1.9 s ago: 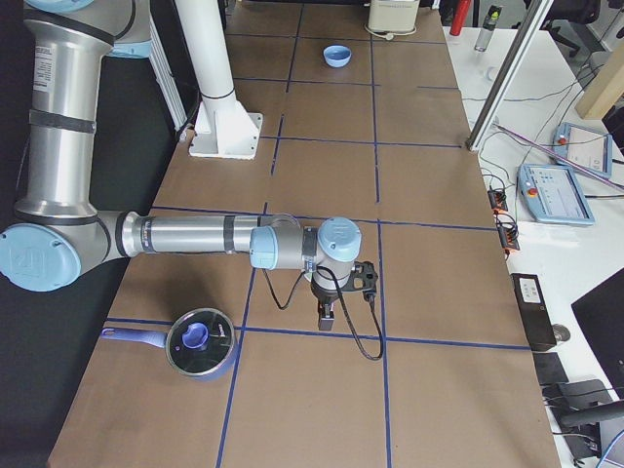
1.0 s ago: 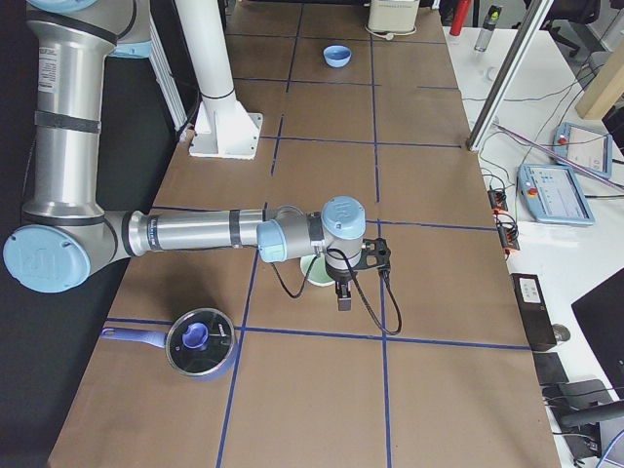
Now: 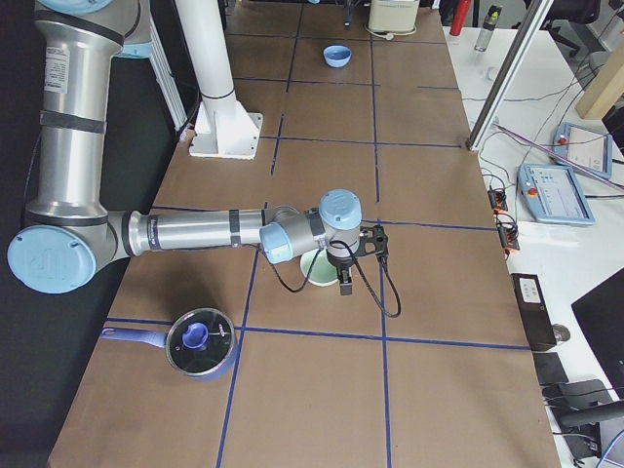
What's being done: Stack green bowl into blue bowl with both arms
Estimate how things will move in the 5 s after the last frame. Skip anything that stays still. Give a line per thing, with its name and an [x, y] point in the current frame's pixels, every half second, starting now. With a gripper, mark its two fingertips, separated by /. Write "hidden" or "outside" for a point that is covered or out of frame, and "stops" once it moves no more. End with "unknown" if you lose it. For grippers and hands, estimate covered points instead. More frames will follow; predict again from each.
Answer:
blue bowl: [337, 56] [337, 56] [337, 58] [341, 66] [345, 81] [340, 102] [335, 122] [331, 135] stops
robot's left gripper: [346, 30]/[344, 38] [337, 46]/[335, 55] [336, 53]/[335, 56] [341, 56]/[341, 57] [338, 93]/[338, 93] [329, 125]/[329, 125] [328, 126]/[328, 128] [335, 107]/[336, 115] [348, 61]/[345, 71] [349, 7]/[343, 15] outside
robot's right gripper: [341, 260]/[345, 290] [341, 260]/[345, 290] [341, 260]/[344, 290] [340, 260]/[344, 290] [340, 260]/[344, 290] [340, 260]/[343, 290] [340, 260]/[343, 290] [340, 260]/[344, 290] [345, 244]/[351, 273] [351, 227]/[357, 255] [339, 233]/[343, 262]

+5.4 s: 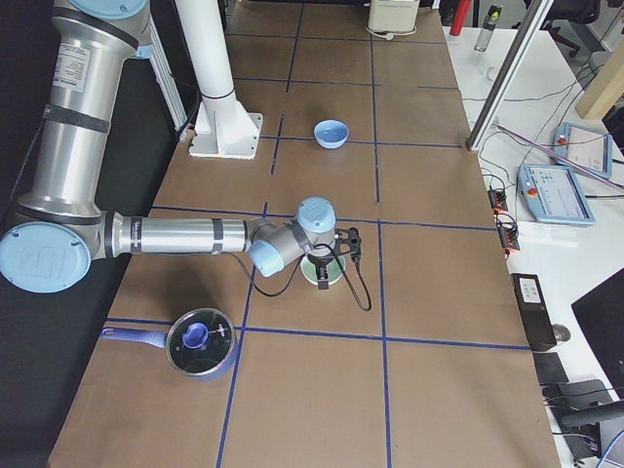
green bowl: [322, 265] [323, 266] [325, 249] [330, 201] [335, 153] [337, 122] [332, 129] [331, 132] hidden hidden hidden
robot's right gripper: [322, 255]/[324, 283] [317, 272]/[319, 296] [318, 280]/[319, 283] [344, 228]/[344, 229] [345, 154]/[345, 155] [330, 132]/[329, 133] [327, 140]/[327, 141] [327, 138]/[324, 144] [348, 132]/[343, 149] [374, 170]/[377, 190] [359, 241]/[367, 268]

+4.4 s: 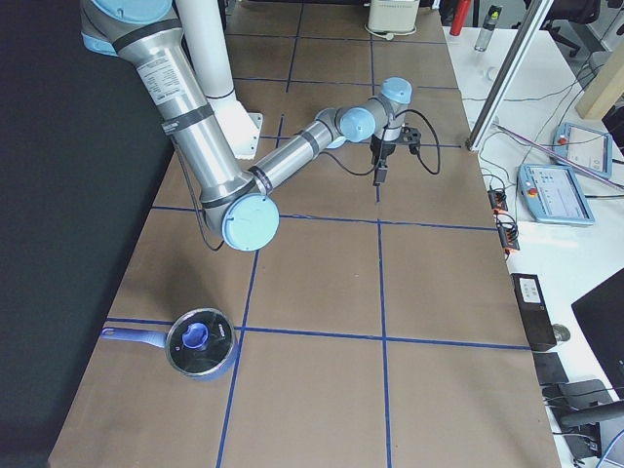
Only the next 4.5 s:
robot's right gripper: [371, 160]/[372, 179] [366, 228]/[374, 253] [326, 286]/[332, 318] [301, 306]/[302, 340] stops

